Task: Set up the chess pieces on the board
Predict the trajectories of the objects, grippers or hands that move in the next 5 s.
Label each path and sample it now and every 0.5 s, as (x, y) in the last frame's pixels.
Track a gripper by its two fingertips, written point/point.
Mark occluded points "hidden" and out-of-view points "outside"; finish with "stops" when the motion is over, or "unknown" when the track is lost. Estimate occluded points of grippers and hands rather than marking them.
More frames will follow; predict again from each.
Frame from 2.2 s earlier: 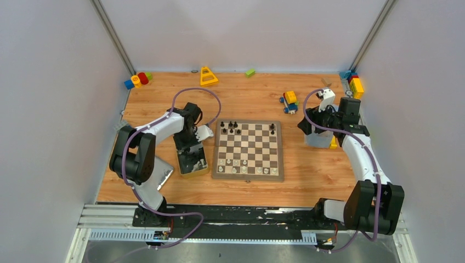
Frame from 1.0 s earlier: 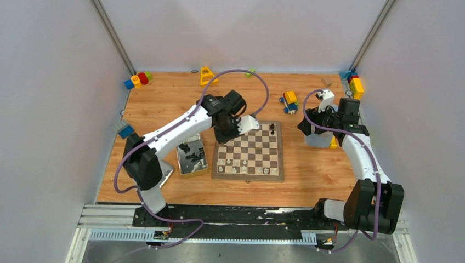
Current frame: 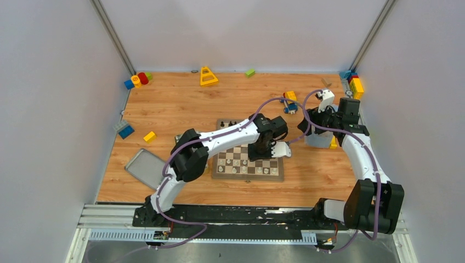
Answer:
robot's left gripper: (252, 161)/(252, 161) (253, 163)/(253, 163) (253, 160)/(253, 165) (246, 151)/(246, 162) (191, 137)/(196, 148) (183, 140)/(188, 146) (182, 138)/(189, 146) (183, 141)/(190, 149) (186, 144)/(193, 151) (185, 141)/(190, 147) (184, 141)/(188, 145)

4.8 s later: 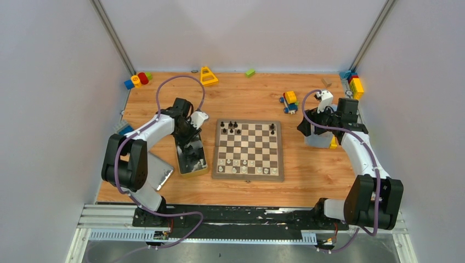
white chess piece: hidden hidden hidden (200, 130) (214, 135) (226, 138) hidden hidden hidden hidden hidden
robot's left gripper: (184, 141)/(188, 145) (185, 142)/(188, 146) (186, 144)/(188, 146) (189, 133)/(190, 135) (216, 140)/(217, 142) (225, 141)/(226, 143) (223, 135)/(224, 138) (224, 135)/(224, 138) (223, 135)/(224, 138) (223, 136)/(224, 139) (219, 130)/(224, 147)
robot's right gripper: (298, 127)/(311, 123) (298, 127)/(311, 122) (298, 127)/(311, 122) (295, 121)/(307, 115) (250, 132)/(253, 120) (233, 137)/(233, 129) (228, 136)/(228, 134) (225, 134)/(226, 134) (224, 135)/(225, 135) (224, 136)/(224, 136) (229, 132)/(229, 132)

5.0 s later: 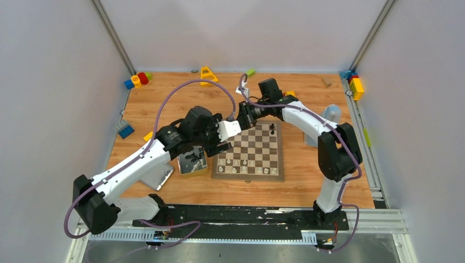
robot's left gripper: (218, 130)/(223, 148) (194, 119)/(205, 134) (172, 114)/(187, 120) stops
robot's right gripper: (231, 131)/(231, 131) (251, 141)/(251, 140) (233, 154)/(233, 153) (229, 165)/(229, 164) (229, 167)/(229, 166) (230, 169)/(230, 168) (230, 169)/(230, 168) (230, 172)/(230, 165) (232, 171)/(231, 166) (235, 172)/(235, 168) (236, 171)/(236, 168)

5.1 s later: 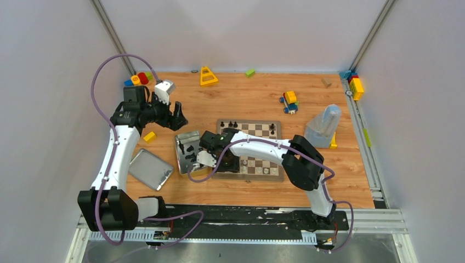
yellow metal tin of chess pieces: (191, 153) (191, 153) (191, 153) (192, 154) (188, 154) (187, 147) stops
robot's left gripper: (173, 114)/(187, 121) (173, 114)/(187, 121) (173, 120)/(186, 129) (171, 139)/(181, 148) (175, 145)/(179, 148) (183, 131)/(183, 131) (193, 126)/(193, 126) (196, 132)/(197, 137) (178, 128)/(185, 136) (178, 141)/(184, 148) (175, 143)/(181, 149)
robot's right gripper: (236, 171)/(236, 168) (237, 172)/(237, 166) (233, 158)/(234, 151) (251, 141)/(253, 136) (257, 144)/(259, 140) (267, 136)/(270, 132) (271, 133)/(273, 131) (272, 133)/(274, 131) (272, 135)/(274, 132) stops

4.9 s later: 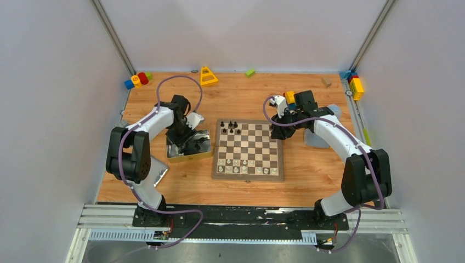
white chess piece: hidden hidden hidden hidden hidden hidden hidden hidden hidden (233, 124) (244, 137)
small white pawn: hidden hidden hidden hidden hidden hidden hidden hidden hidden (214, 155) (190, 166)
robot's left gripper: (175, 143)/(182, 150) (174, 148)/(179, 152) (175, 149)/(178, 151) (178, 142)/(180, 144) (195, 136)/(196, 138) (216, 134)/(217, 137) (219, 137)/(220, 140) (219, 137)/(219, 140) (219, 136)/(219, 140) (217, 135)/(218, 140) (209, 133)/(211, 139)
robot's right gripper: (272, 137)/(274, 134) (272, 137)/(274, 135) (271, 137)/(273, 135) (267, 128)/(268, 126) (245, 125)/(246, 122) (229, 123)/(230, 121) (222, 127)/(223, 125) (221, 129)/(221, 128) (221, 129)/(221, 129) (234, 120)/(234, 120) (247, 129)/(247, 129)

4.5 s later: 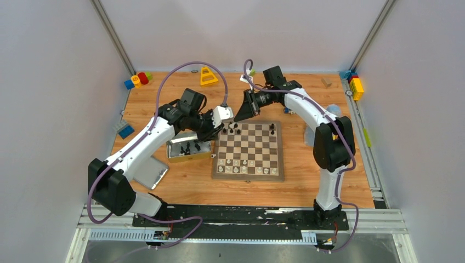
white chess piece: (233, 124) (245, 138) (249, 154) (250, 162) (251, 168) stops
small white pawn: (214, 155) (189, 167) (173, 178) (179, 184) (186, 179) (184, 173) (177, 173) (174, 179) (176, 183) (179, 183) (182, 184)
robot's left gripper: (217, 135)/(218, 139) (207, 133)/(209, 139) (187, 132)/(193, 139) (182, 129)/(190, 137) (181, 129)/(189, 136) (181, 129)/(189, 136) (181, 129)/(189, 137) (181, 130)/(190, 137) (181, 130)/(190, 138) (181, 131)/(189, 138) (179, 145)/(185, 154)
robot's right gripper: (235, 120)/(235, 120) (248, 131)/(248, 130) (249, 151)/(250, 150) (250, 159)/(250, 157) (252, 167)/(253, 165) (250, 168)/(251, 167) (250, 168)/(250, 167) (250, 168)/(250, 167) (250, 170)/(251, 165) (251, 168)/(252, 163) (262, 148)/(264, 143)

